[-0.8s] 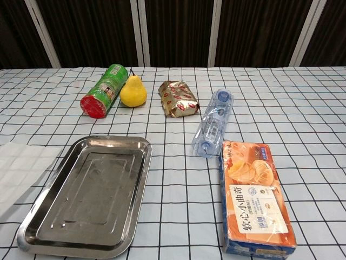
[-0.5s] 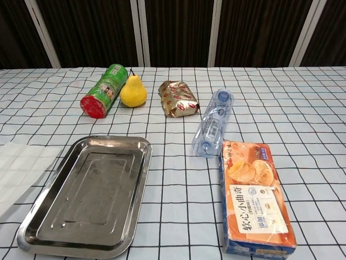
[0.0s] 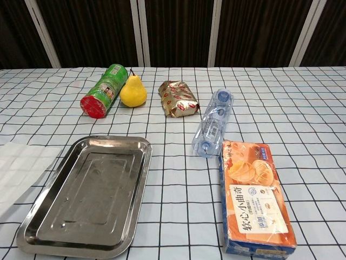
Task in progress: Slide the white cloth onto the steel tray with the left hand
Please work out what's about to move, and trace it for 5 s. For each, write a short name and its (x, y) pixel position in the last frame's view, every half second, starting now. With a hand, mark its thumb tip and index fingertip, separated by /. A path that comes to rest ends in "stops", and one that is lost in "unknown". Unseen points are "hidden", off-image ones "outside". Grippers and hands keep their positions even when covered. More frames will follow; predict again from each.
white cloth: (13, 177) (13, 177) (13, 177) (18, 174) (24, 154) (41, 141) (80, 168) (81, 181) (82, 187) (81, 190) (79, 191)
left robot hand: outside outside (0, 203)/(4, 164) (0, 204)/(9, 166) (1, 157)/(23, 109) (16, 112)/(52, 50) (51, 145)/(97, 76) (37, 187)/(86, 130) (45, 194)/(87, 146) (33, 179)/(77, 156) (16, 181)/(65, 177)

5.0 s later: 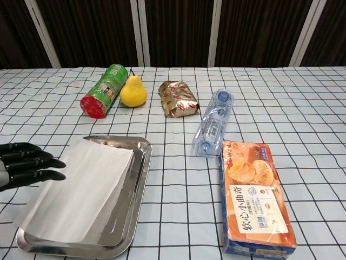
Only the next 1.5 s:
white cloth: (79, 191) (81, 191) (89, 192) (91, 192)
left robot hand: (16, 181)/(65, 177) (29, 198)/(77, 198) (42, 204)/(92, 205) (43, 197)/(94, 197)

